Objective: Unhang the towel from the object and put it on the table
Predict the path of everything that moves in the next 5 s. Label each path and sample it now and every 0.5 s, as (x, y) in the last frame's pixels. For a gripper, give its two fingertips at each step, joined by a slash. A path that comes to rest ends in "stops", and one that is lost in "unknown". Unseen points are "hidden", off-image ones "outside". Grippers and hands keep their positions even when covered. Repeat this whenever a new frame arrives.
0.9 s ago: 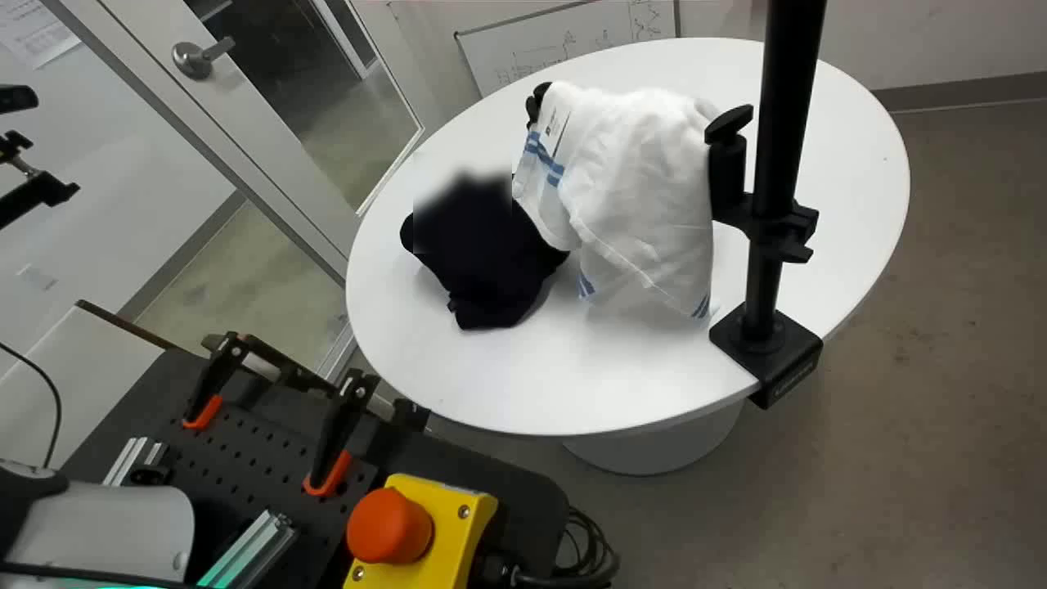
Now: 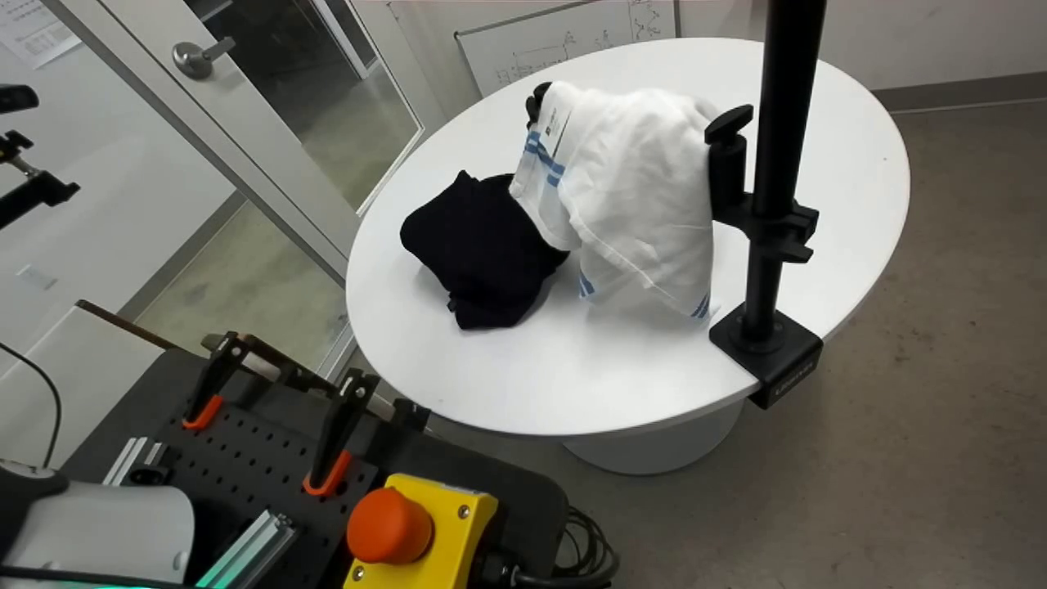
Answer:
white towel with blue stripes: (625, 193) (625, 193) (625, 193) (625, 193) (625, 194) (626, 193) (634, 171) (605, 102) (493, 22) (363, 36) (281, 100)
gripper: outside outside (616, 59)/(565, 46) (674, 95)/(627, 77) (685, 119)/(645, 103) (682, 114)/(667, 109) (682, 102)/(679, 101) outside outside outside outside

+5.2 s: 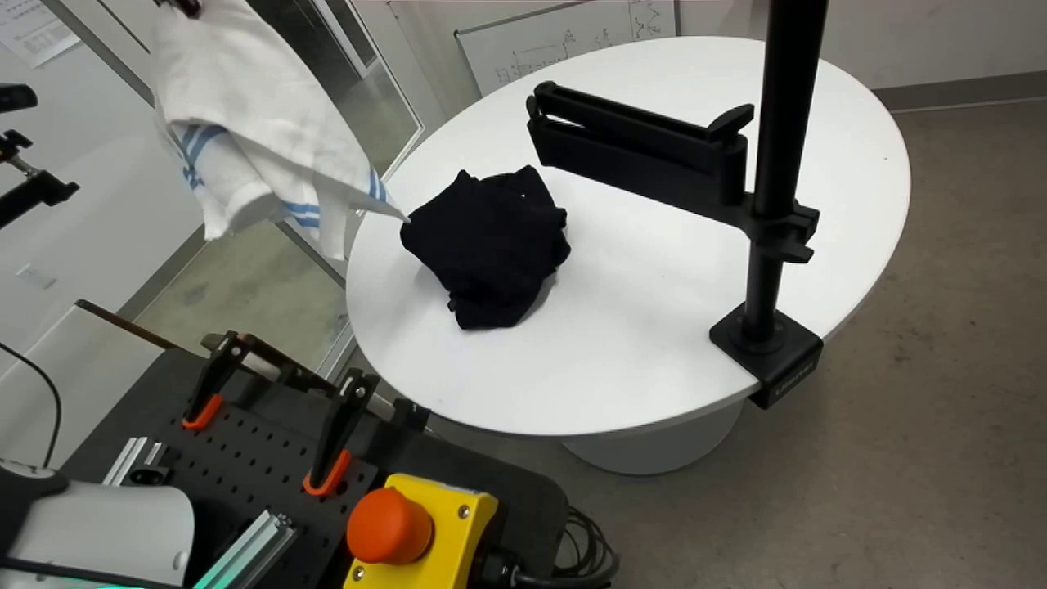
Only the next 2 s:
white towel with blue stripes: (262, 128) (263, 173) (281, 178) (352, 233) (373, 275)
gripper: (199, 19)/(195, 20) (191, 95)/(187, 96) (218, 102)/(214, 104) (273, 108)/(255, 119) (311, 86)/(263, 114)

